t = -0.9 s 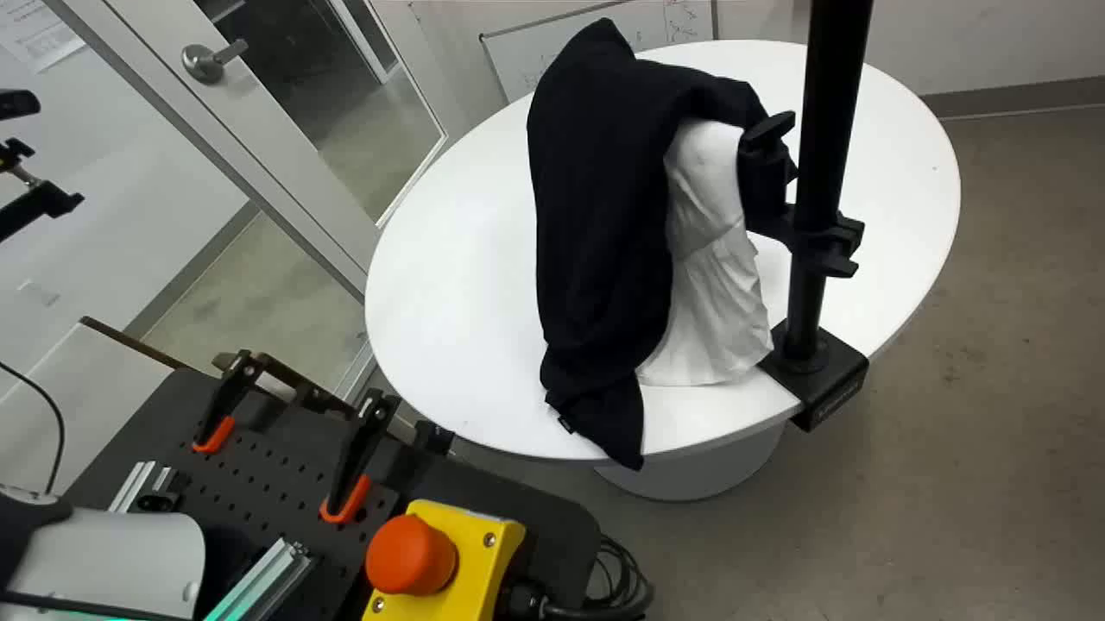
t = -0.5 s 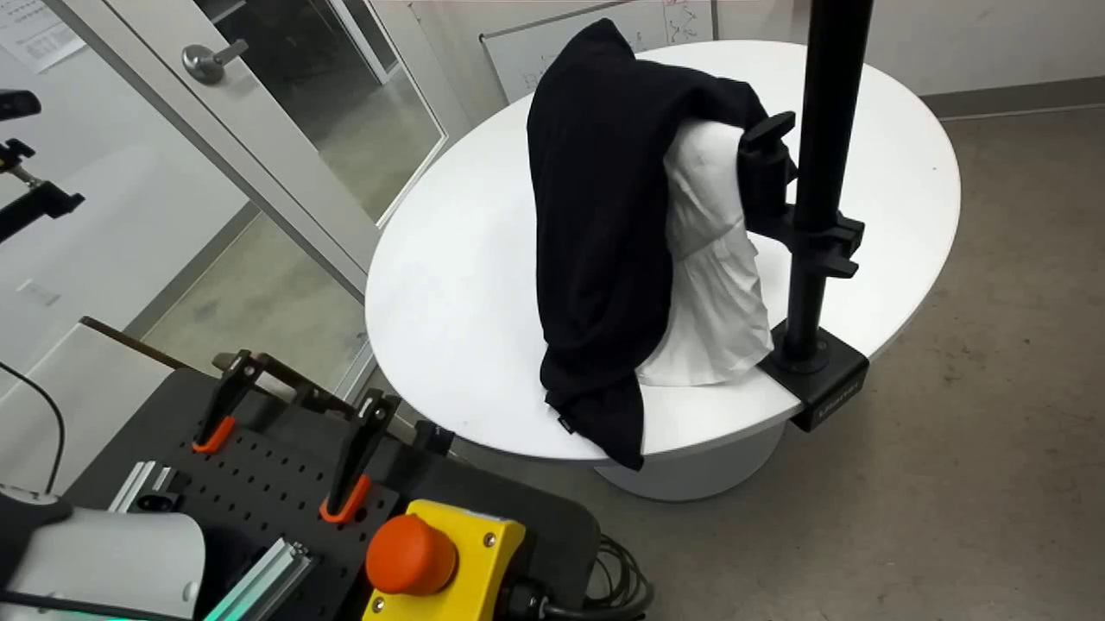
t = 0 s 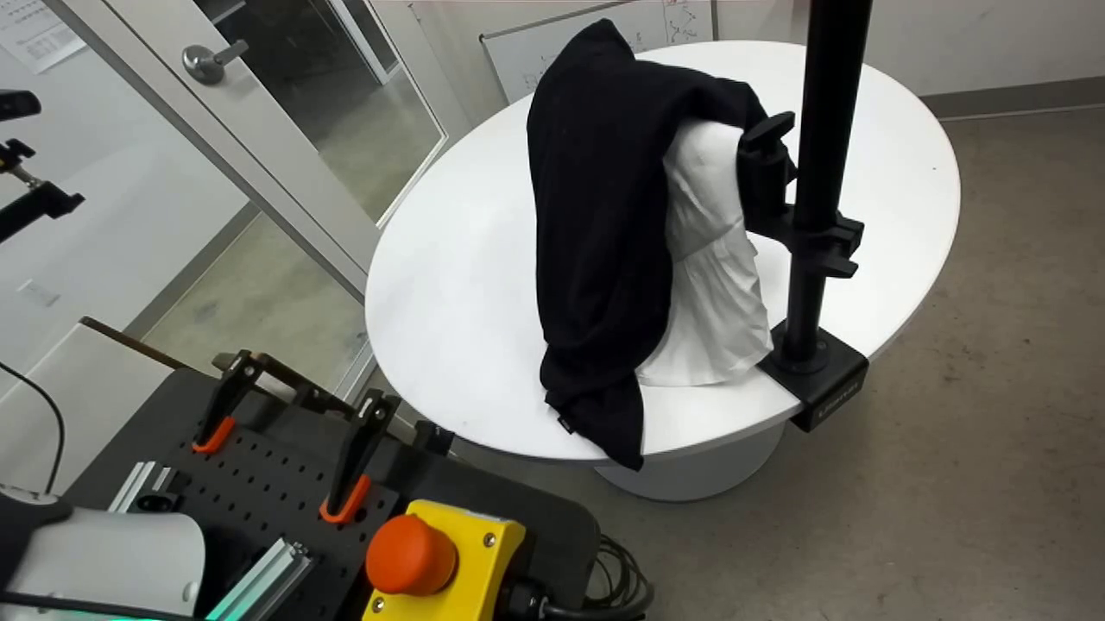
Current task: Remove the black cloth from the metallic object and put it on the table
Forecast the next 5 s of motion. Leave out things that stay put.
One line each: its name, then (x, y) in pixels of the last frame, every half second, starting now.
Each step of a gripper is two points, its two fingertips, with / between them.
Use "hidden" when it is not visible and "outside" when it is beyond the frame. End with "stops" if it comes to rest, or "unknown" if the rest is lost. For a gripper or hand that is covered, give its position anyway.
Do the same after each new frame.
black cloth: (613, 233) (613, 233) (613, 233) (613, 233) (613, 233) (613, 233) (613, 233) (613, 233) (611, 232) (607, 226) (592, 206)
white cloth: (677, 245) (677, 245) (677, 245) (677, 245) (677, 245) (677, 245) (677, 245) (676, 244) (675, 241) (670, 238) (658, 229)
black robot gripper: outside outside outside outside outside outside outside (570, 101)/(622, 88) (604, 97)/(618, 93) (605, 87)/(616, 84) (596, 55)/(606, 52)

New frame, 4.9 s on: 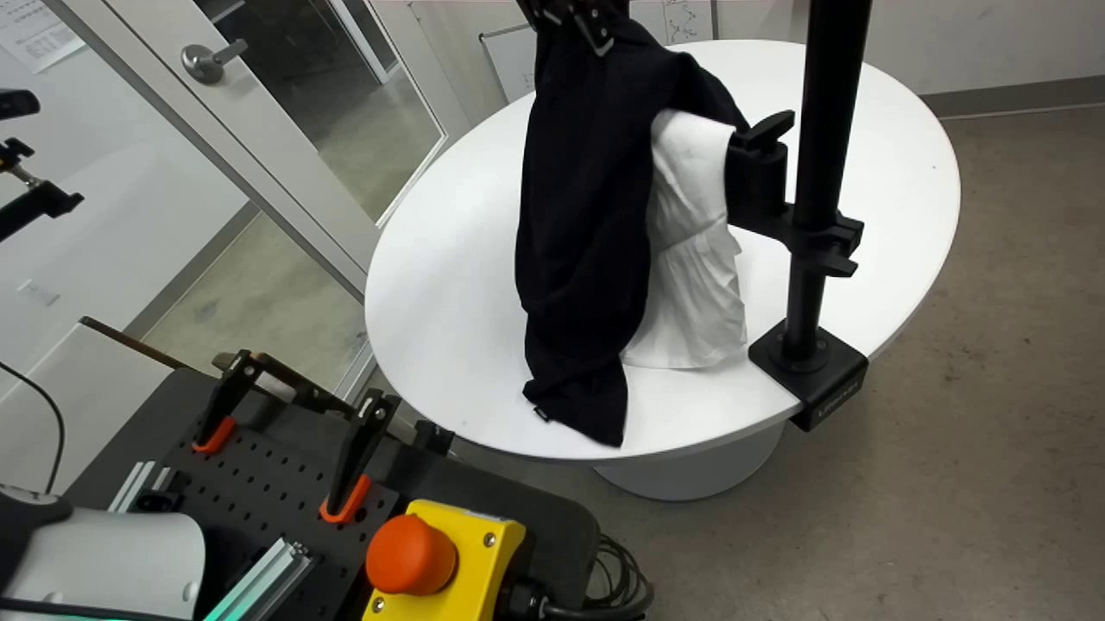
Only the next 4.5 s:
black cloth: (596, 210) (566, 173) (537, 137) (500, 107) (438, 108) (389, 120) (406, 166) (433, 186) (456, 206) (485, 238)
black robot gripper: (596, 55)/(606, 52) outside outside outside outside outside outside (387, 71)/(396, 66) (402, 95)/(416, 85) (404, 114)/(434, 89)

